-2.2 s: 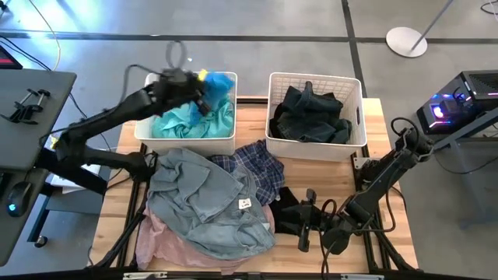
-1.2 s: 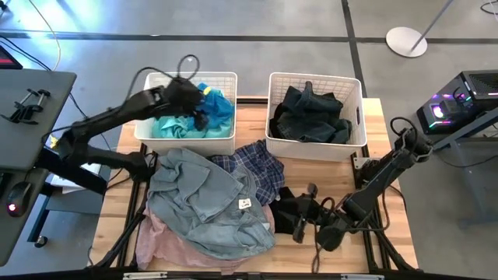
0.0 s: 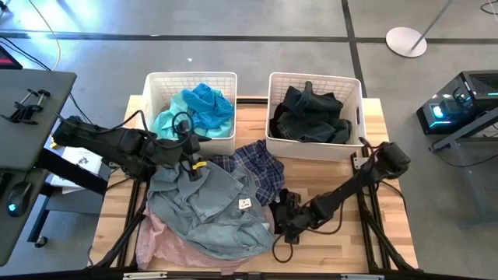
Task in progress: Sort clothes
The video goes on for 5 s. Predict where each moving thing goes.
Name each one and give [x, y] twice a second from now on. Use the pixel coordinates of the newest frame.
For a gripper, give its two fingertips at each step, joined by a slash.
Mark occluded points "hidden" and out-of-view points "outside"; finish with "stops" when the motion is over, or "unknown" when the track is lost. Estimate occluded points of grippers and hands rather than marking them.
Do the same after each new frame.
black garment: [285, 211] [284, 201] [296, 135] [306, 104] [307, 113] [310, 115] [308, 123] [281, 161] [263, 190] [271, 170] [312, 118]
robot's left gripper: [212, 139]/[216, 154] [212, 140]/[216, 155] [212, 142]/[216, 157] [211, 140]/[216, 155] [212, 140]/[216, 155] [215, 144]/[219, 159] [222, 147]/[227, 161] [215, 154]/[220, 169] [213, 157]/[217, 173] [209, 155]/[214, 170] [208, 156]/[213, 171]
robot's right gripper: [280, 226]/[281, 215] [286, 219]/[286, 218] [311, 115]/[311, 115] [315, 120]/[315, 119] [307, 132]/[309, 131] [310, 111]/[317, 108] [308, 118]/[316, 112] [269, 191]/[271, 179] [253, 206]/[253, 195] [264, 164]/[265, 161] [312, 105]/[312, 104]

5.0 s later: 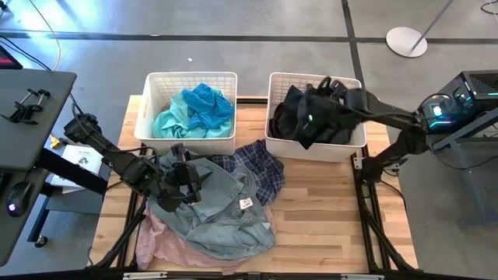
robot's right gripper: [312, 105]/[312, 104] [319, 129]/[327, 122] [305, 134]/[310, 128] [314, 132]/[316, 131] [312, 104]/[314, 103] [275, 170]/[275, 166] [260, 205]/[259, 198] [260, 207]/[258, 194] [260, 187]/[260, 186] [266, 148]/[266, 148] [275, 190]/[275, 186]

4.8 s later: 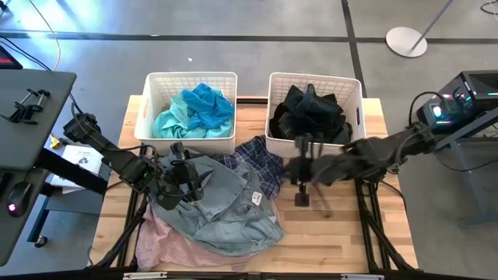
navy plaid garment: [252, 166] [252, 165] [252, 163] [250, 158] [300, 112] [323, 107] [300, 117] stops
robot's left gripper: [208, 155]/[213, 170] [208, 155]/[213, 170] [208, 155]/[213, 169] [207, 153]/[213, 167] [207, 152]/[213, 167] [207, 152]/[213, 167] [208, 153]/[213, 168] [208, 154]/[214, 169] [223, 173]/[225, 188] [229, 172]/[231, 187] [229, 170]/[232, 184]
robot's right gripper: [273, 173]/[273, 172] [276, 193]/[276, 181] [271, 184]/[271, 182] [266, 153]/[266, 153] [355, 72]/[355, 72] [327, 77]/[327, 77] [305, 123]/[305, 123] [302, 117]/[309, 114] [304, 129]/[311, 120] [292, 171]/[299, 163] [278, 148]/[279, 147]

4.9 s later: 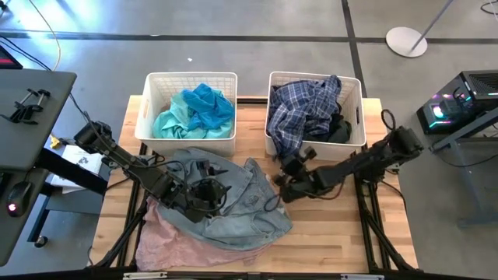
robot's left gripper: [229, 171]/[232, 185] [229, 165]/[233, 180] [223, 156]/[228, 171] [223, 155]/[228, 170] [222, 155]/[228, 169] [221, 147]/[227, 161] [218, 141]/[225, 155] [216, 141]/[223, 155] [215, 144]/[222, 158] [210, 143]/[217, 157] [206, 159]/[211, 176]
robot's right gripper: [280, 152]/[283, 150] [303, 110]/[303, 110] [309, 131]/[309, 131] [308, 119]/[308, 118] [317, 105]/[324, 102] [284, 125]/[287, 118] [296, 122]/[300, 119] [303, 113]/[307, 111] [309, 96]/[319, 89] [300, 123]/[302, 121] [301, 117]/[304, 116]

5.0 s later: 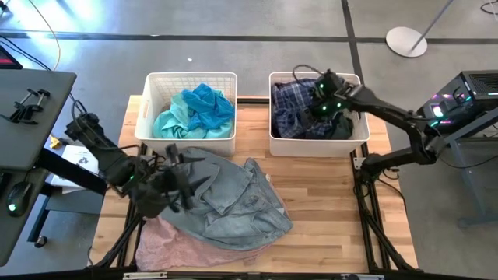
robot's left gripper: [206, 159]/[211, 176] [201, 181]/[201, 198] [211, 201]/[211, 216] [225, 205]/[228, 220] [232, 196]/[234, 210] [233, 202]/[234, 204] [243, 176]/[243, 176] [242, 192]/[242, 193] [253, 195]/[255, 210] [241, 195]/[245, 209] [249, 183]/[249, 184]
robot's right gripper: [301, 117]/[304, 116] [311, 85]/[321, 80] [275, 167]/[281, 154] [281, 209]/[286, 197] [283, 213]/[287, 201] [282, 215]/[286, 203] stops

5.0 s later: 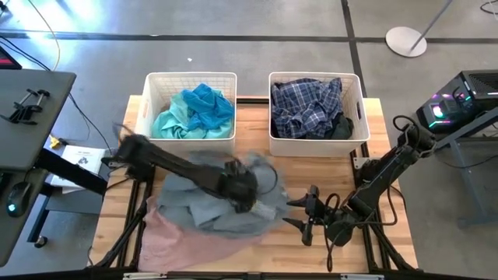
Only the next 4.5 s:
light blue denim garment: [223, 194] [256, 149] [240, 187] [235, 200] [230, 213] [226, 223] [226, 224] [227, 225] [208, 221] [211, 214]
pink garment: [204, 226] [284, 157] [286, 189] [285, 191] [284, 193] [284, 195] [283, 195] [282, 194] [258, 180] [262, 179]
robot's left gripper: [249, 183]/[249, 184] [224, 133]/[224, 133] [235, 170]/[235, 171] [236, 223]/[236, 223] [226, 218]/[230, 229] [219, 211]/[224, 224] [224, 221]/[229, 234] [236, 223]/[239, 235] [232, 223]/[236, 232] [211, 184]/[215, 191]
robot's right gripper: [283, 219]/[286, 205] [282, 219]/[285, 205] [290, 234]/[291, 219] [293, 226]/[297, 212] [274, 224]/[279, 213] [267, 211]/[273, 200] [264, 218]/[268, 206] [278, 230]/[281, 218] [247, 212]/[252, 201] [265, 211]/[269, 198]

